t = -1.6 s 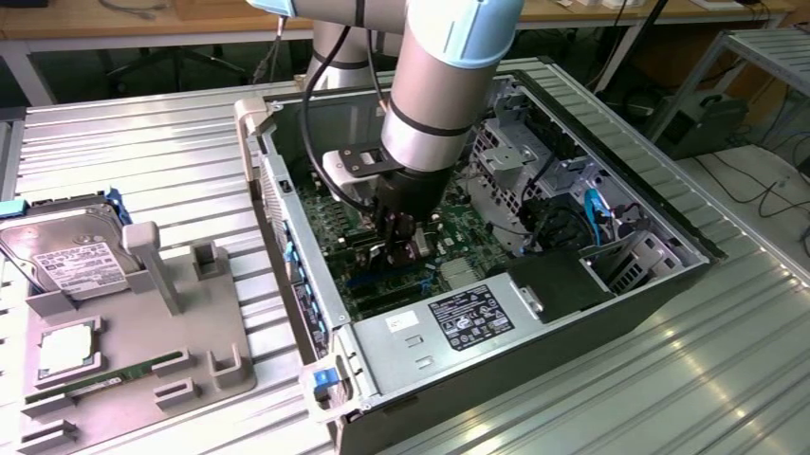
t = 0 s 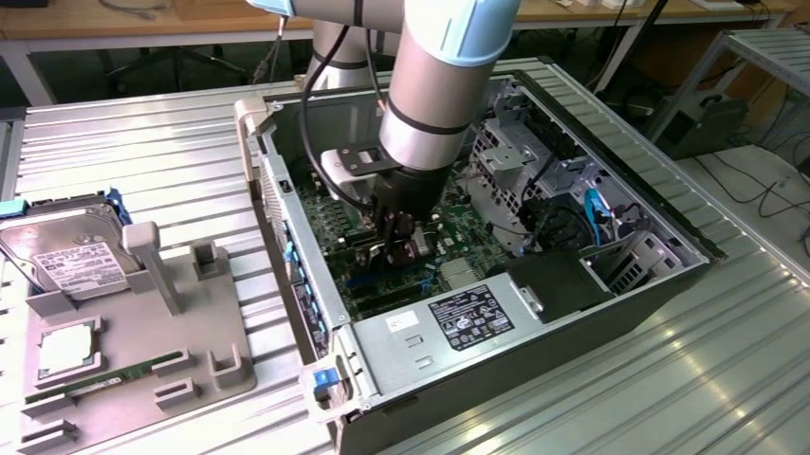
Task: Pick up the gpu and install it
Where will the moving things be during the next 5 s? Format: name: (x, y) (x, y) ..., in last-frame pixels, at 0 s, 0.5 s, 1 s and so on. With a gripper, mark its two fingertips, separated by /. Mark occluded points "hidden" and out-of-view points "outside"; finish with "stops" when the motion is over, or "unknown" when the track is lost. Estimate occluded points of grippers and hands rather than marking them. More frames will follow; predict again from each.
gripper: (381, 253)/(387, 264) (381, 253)/(386, 264) (380, 254)/(386, 265) (380, 255)/(386, 266) (380, 256)/(386, 267) (380, 256)/(385, 268) (380, 257)/(385, 269) (380, 257)/(385, 269) (379, 255)/(386, 269) (381, 245)/(389, 261) (383, 233)/(392, 249)

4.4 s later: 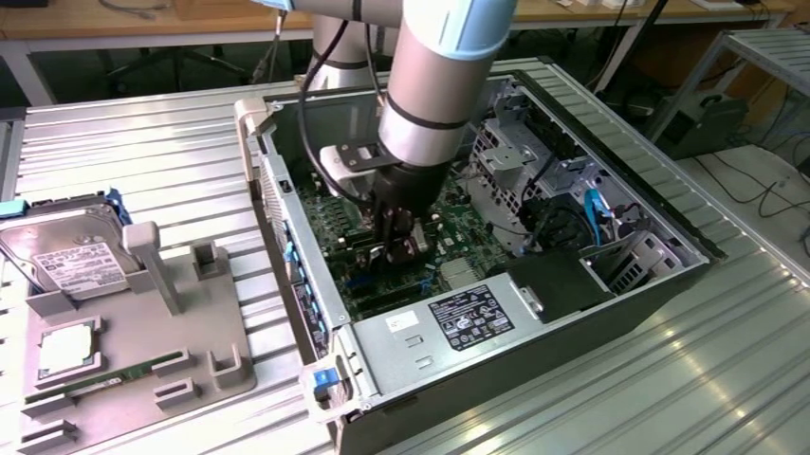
gripper: (380, 247)/(388, 263) (383, 234)/(391, 250) (384, 234)/(391, 246) (387, 240)/(388, 240) (387, 240)/(388, 240) (387, 240)/(388, 240) (387, 240)/(387, 240) (384, 240)/(385, 240) (377, 242)/(377, 242) (365, 244)/(365, 244) (354, 245)/(354, 246)

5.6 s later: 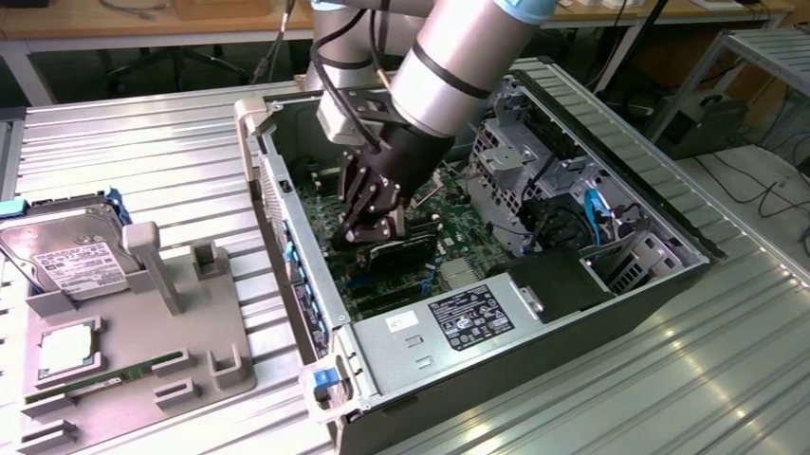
gripper: (341, 246)/(341, 246) (332, 245)/(332, 245) (324, 248)/(324, 248) (322, 252)/(322, 253) (335, 253)/(335, 253) (348, 250)/(348, 250) (355, 246)/(356, 247) stops

